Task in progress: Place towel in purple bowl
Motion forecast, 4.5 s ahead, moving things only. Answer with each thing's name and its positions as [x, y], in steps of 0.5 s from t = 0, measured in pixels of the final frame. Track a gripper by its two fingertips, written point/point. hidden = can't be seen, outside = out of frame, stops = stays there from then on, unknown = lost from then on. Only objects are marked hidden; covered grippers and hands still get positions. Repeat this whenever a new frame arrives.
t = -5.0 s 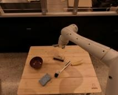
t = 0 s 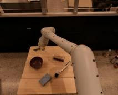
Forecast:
small gray towel: [39, 49] [39, 49] [38, 50] [37, 51] [36, 54] [35, 57] [35, 60] [35, 61] [37, 62] [38, 63]
robot's right gripper: [39, 48]/[38, 48] [39, 49]/[38, 48] [38, 49]/[38, 48] [38, 50]/[37, 49] [36, 53]/[36, 52] [35, 56]/[34, 56] [34, 58]/[33, 58] [38, 61]/[31, 59] [41, 62]/[30, 57] [41, 61]/[30, 56]

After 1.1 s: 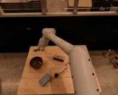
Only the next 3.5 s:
small gray towel: [38, 50] [37, 51] [36, 54] [34, 58] [35, 60] [35, 61] [37, 62] [38, 63]
robot's right gripper: [38, 49]/[38, 49] [37, 51]/[37, 50] [36, 54]/[35, 53] [34, 57]/[33, 56] [34, 59]/[33, 58] [38, 61]/[31, 58] [41, 61]/[30, 57] [41, 61]/[30, 56]

